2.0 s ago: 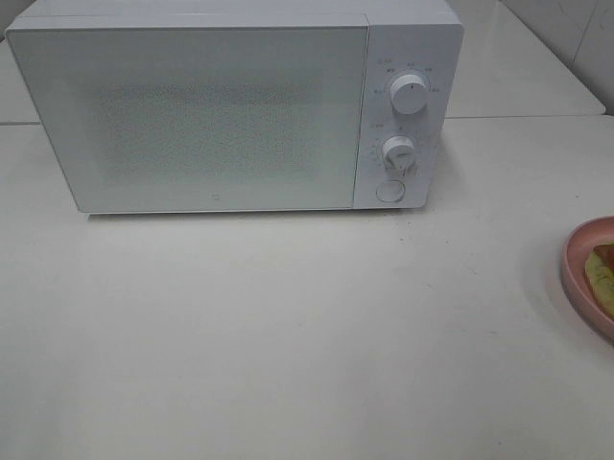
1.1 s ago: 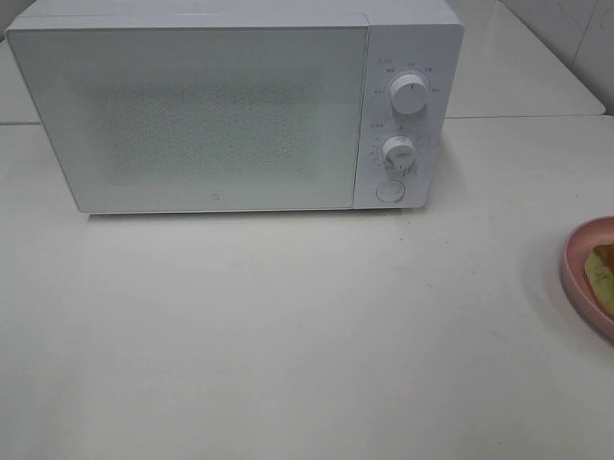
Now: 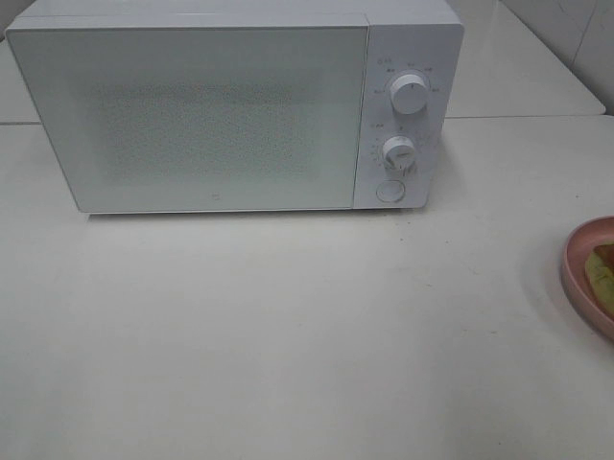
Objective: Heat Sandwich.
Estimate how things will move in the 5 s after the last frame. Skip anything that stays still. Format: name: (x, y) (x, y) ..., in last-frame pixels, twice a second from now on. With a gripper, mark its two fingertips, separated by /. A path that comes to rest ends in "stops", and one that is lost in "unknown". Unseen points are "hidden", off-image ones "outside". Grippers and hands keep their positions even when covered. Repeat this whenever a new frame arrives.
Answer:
black robot gripper: outside outside (556, 86)/(570, 84) (496, 129)/(510, 130) (436, 172)/(451, 176) (418, 200)/(432, 205) (424, 189)/(437, 195) (440, 182)/(446, 194) (445, 213)/(448, 224) (434, 221)/(437, 232) (408, 231)/(411, 241)

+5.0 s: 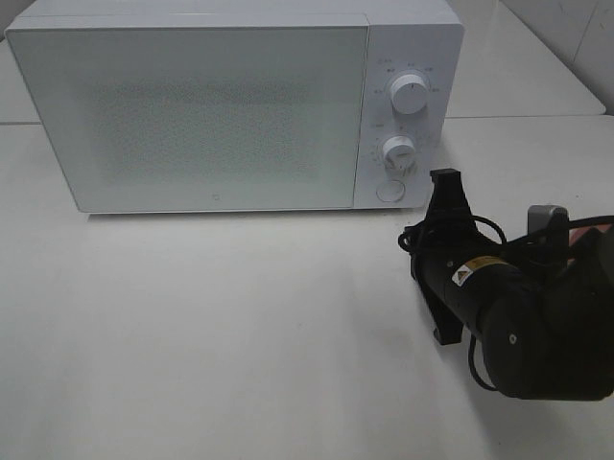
white microwave door: (204, 119) (204, 119) (204, 119) (204, 121) (203, 122) (192, 136) (142, 196) (116, 216) (107, 222) stops
black robot gripper: (408, 231)/(411, 241) (399, 203)/(402, 212) (388, 194)/(390, 200) (387, 192)/(390, 198) (387, 189)/(390, 195) (387, 188)/(390, 194) (387, 188)/(390, 194) (387, 186)/(390, 192) (399, 181)/(402, 189) (408, 194)/(411, 202) (394, 213)/(396, 222)

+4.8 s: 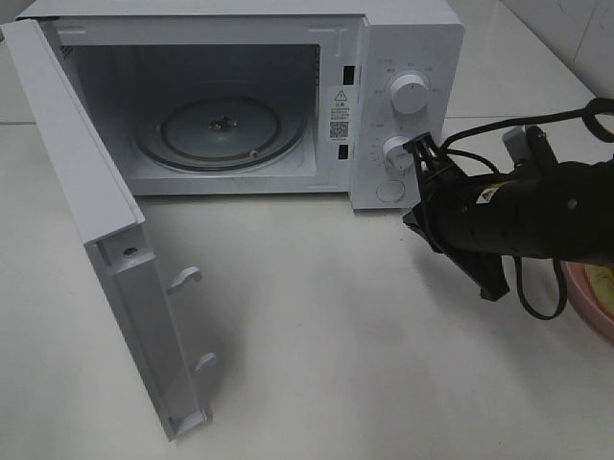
black robot gripper: (407, 216)/(411, 222) (374, 210)/(375, 222) (437, 256)/(456, 260) (501, 303)/(537, 298) (561, 282)/(591, 275) (588, 281)/(612, 271) (562, 307)/(595, 287) (544, 312)/(579, 292) (538, 323)/(574, 300) (554, 320)/(580, 300) (571, 318)/(589, 301)

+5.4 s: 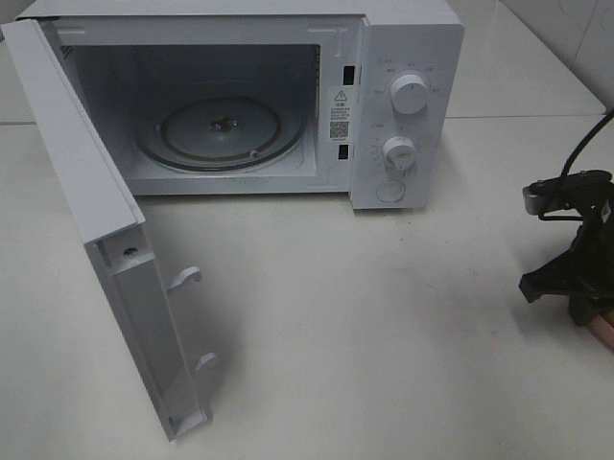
pink plate with sandwich: (612, 287) (612, 290) (612, 291) hidden hidden (569, 280) (513, 285) (454, 277) (389, 264) (363, 251) (359, 235)
black robot gripper: (579, 322)/(594, 306) (586, 333)/(600, 317) (600, 328)/(608, 313) (612, 315)/(612, 300) (594, 323)/(601, 307) (556, 333)/(562, 314) (515, 340)/(517, 320) (472, 335)/(472, 314) (426, 322)/(426, 301) (422, 299)/(420, 279) (431, 276)/(427, 257)

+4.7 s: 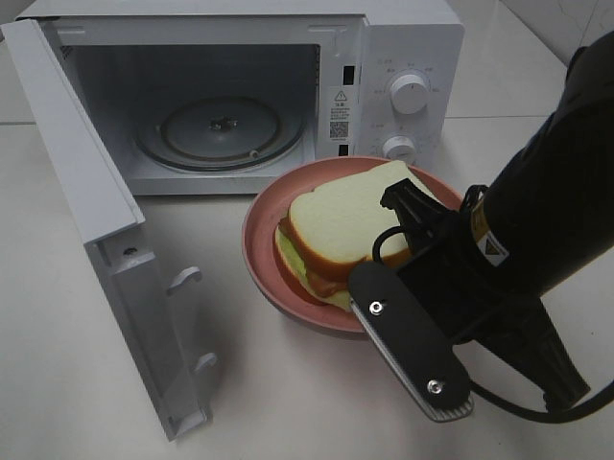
pink plate with sandwich: (357, 245) (361, 228) (325, 218) (289, 207) (257, 194) (234, 177) (218, 164) (211, 147) (215, 135) (223, 129) (226, 128)
black robot gripper: (425, 289)/(422, 269) (435, 267)/(431, 248) (394, 253)/(391, 235) (353, 239)/(351, 221) (316, 220)/(314, 204) (286, 199)/(285, 184) (260, 183)/(259, 168) (241, 167)/(240, 153) (237, 156)/(236, 143) (241, 152)/(240, 138) (243, 151)/(242, 137)

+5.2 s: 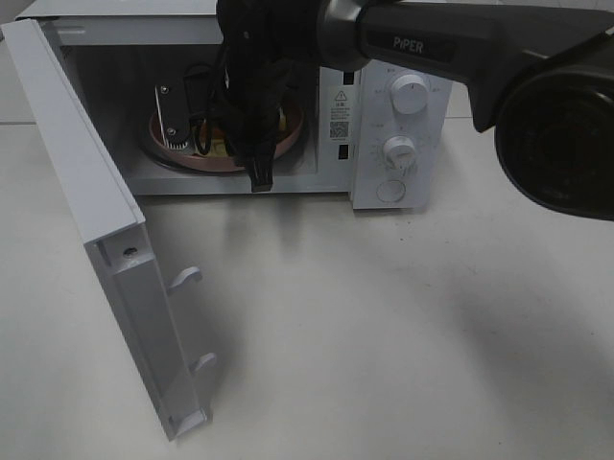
black robot gripper: (244, 151)/(243, 138) (243, 158)/(243, 132) (244, 163)/(244, 129) (254, 172)/(255, 133) (269, 186)/(270, 143) (305, 219)/(308, 167) (355, 251)/(367, 196) (409, 273)/(437, 226) (503, 332)/(533, 283) (579, 366)/(612, 320) outside

